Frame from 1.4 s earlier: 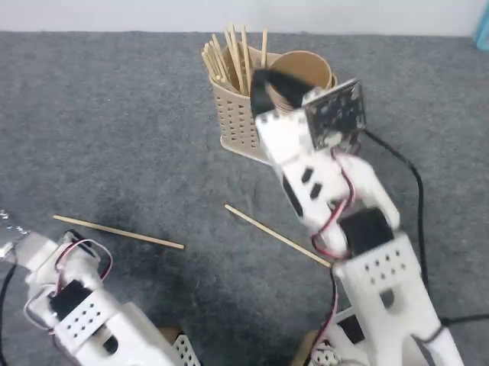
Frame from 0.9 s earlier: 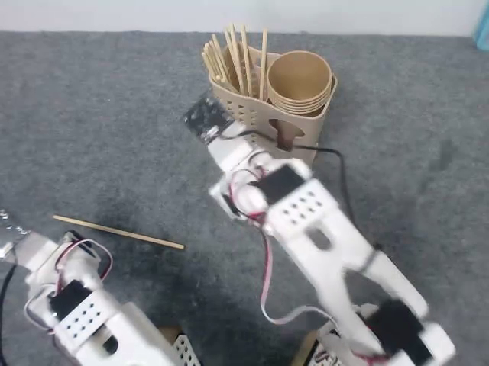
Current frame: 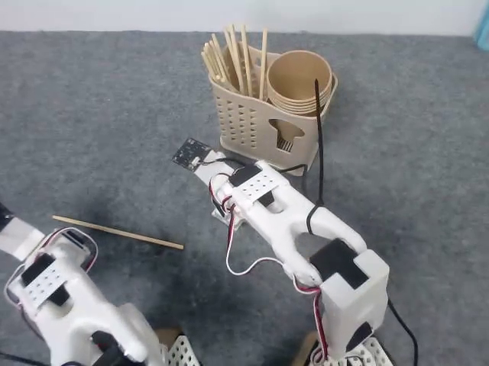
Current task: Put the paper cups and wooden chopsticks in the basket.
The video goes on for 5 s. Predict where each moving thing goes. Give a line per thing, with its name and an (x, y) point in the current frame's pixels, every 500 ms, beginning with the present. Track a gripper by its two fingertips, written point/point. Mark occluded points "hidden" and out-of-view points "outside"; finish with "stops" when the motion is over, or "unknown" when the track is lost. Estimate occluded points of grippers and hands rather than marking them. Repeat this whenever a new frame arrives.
wooden chopstick: hidden hidden (263, 188) hidden hidden hidden (267, 87) stops
wooden chopstick: (118, 232) (118, 232) (118, 232) (118, 232) (118, 232) (118, 232) (118, 232) (118, 232) (118, 232) (127, 230) (109, 183)
left gripper: (66, 238)/(71, 233) (66, 238)/(71, 233) (66, 238)/(71, 233) (66, 238)/(71, 233) (66, 238)/(71, 233) (61, 241)/(66, 236) (49, 249)/(53, 243) (4, 313)/(6, 307) (2, 325)/(4, 319) (2, 325)/(4, 319) (18, 294)/(21, 288)
right gripper: (248, 224)/(254, 218) (237, 178)/(243, 173) (226, 132)/(233, 128) (238, 81)/(252, 79) (250, 30)/(270, 30) (230, 54)/(251, 50) (162, 190)/(176, 174) (136, 239)/(145, 225) (124, 240)/(131, 226) (123, 232)/(127, 225) (118, 192)/(121, 186)

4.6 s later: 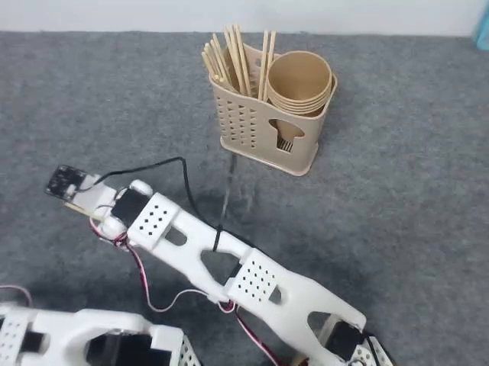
wooden chopstick: (129, 230) (104, 171) (157, 134) (203, 144) (229, 103) hidden hidden (244, 84) stops
left gripper: (2, 325)/(4, 319) (21, 287)/(25, 281) (94, 232)/(99, 229) (148, 213)/(154, 211) (167, 220)/(172, 219) (170, 228)/(175, 227) stops
right gripper: (123, 230)/(126, 225) (116, 182)/(120, 176) (157, 140)/(162, 135) (202, 147)/(207, 142) (219, 91)/(226, 88) (229, 20)/(237, 20) (240, 4)/(248, 3) (253, 10)/(261, 9) (308, 69)/(315, 69) (368, 164)/(373, 164) (338, 241)/(343, 241)

